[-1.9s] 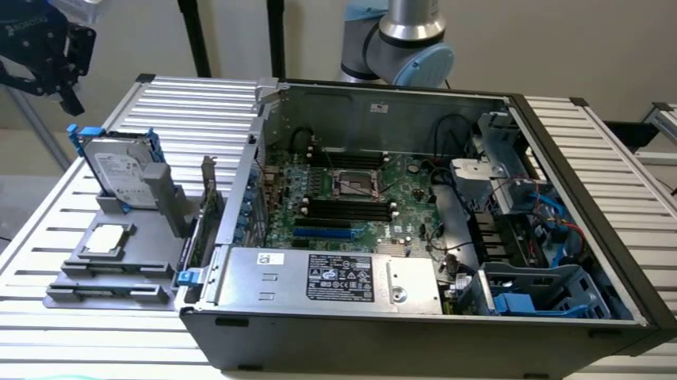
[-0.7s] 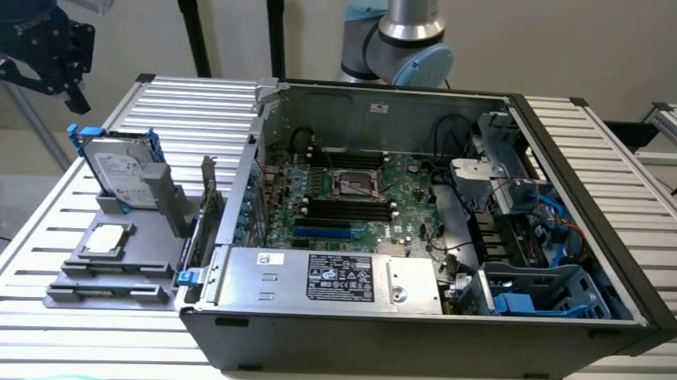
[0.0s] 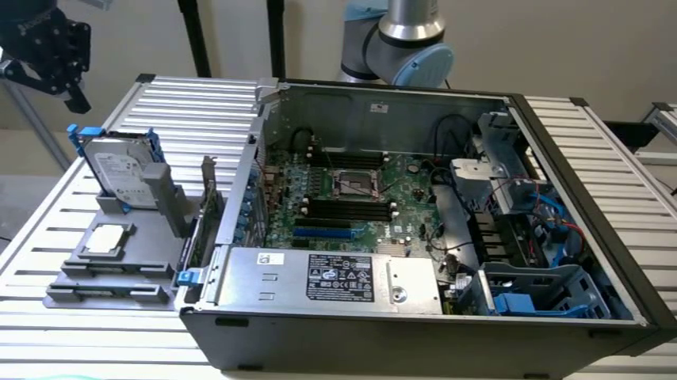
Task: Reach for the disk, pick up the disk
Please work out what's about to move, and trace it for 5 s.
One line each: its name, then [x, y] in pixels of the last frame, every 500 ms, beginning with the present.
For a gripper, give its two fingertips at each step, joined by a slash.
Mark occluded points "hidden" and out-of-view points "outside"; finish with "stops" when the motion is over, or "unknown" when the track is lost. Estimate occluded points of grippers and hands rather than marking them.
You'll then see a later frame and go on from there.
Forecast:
black robot gripper: [80, 113]/[85, 110] [80, 113]/[84, 109] [79, 113]/[84, 109] [79, 112]/[83, 108] [77, 111]/[81, 107] [74, 110]/[78, 106] [72, 112]/[79, 104] [69, 115]/[82, 101] [63, 120]/[86, 97] [63, 123]/[88, 96] [65, 126]/[90, 99]

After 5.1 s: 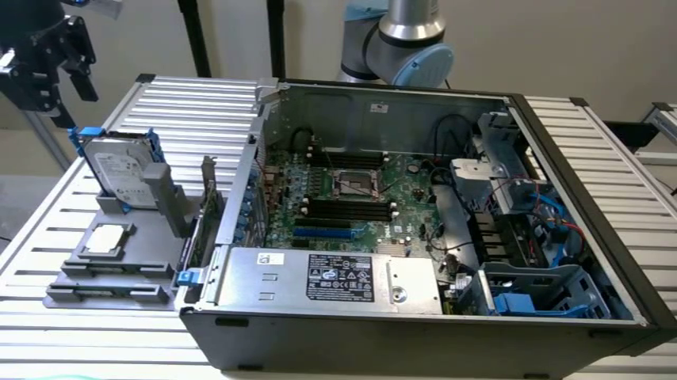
black robot gripper: [66, 127]/[90, 99] [68, 131]/[92, 103] [70, 135]/[94, 107] [74, 140]/[97, 112] [77, 146]/[99, 117] [81, 152]/[102, 122] [85, 157]/[106, 128] [88, 161]/[109, 133] [90, 163]/[110, 135] stops

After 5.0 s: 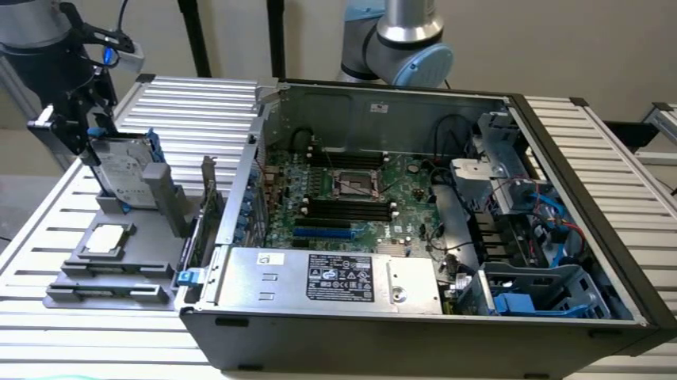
black robot gripper: [93, 165]/[111, 138] [95, 163]/[109, 143] [97, 161]/[107, 147] [99, 160]/[106, 149] stops

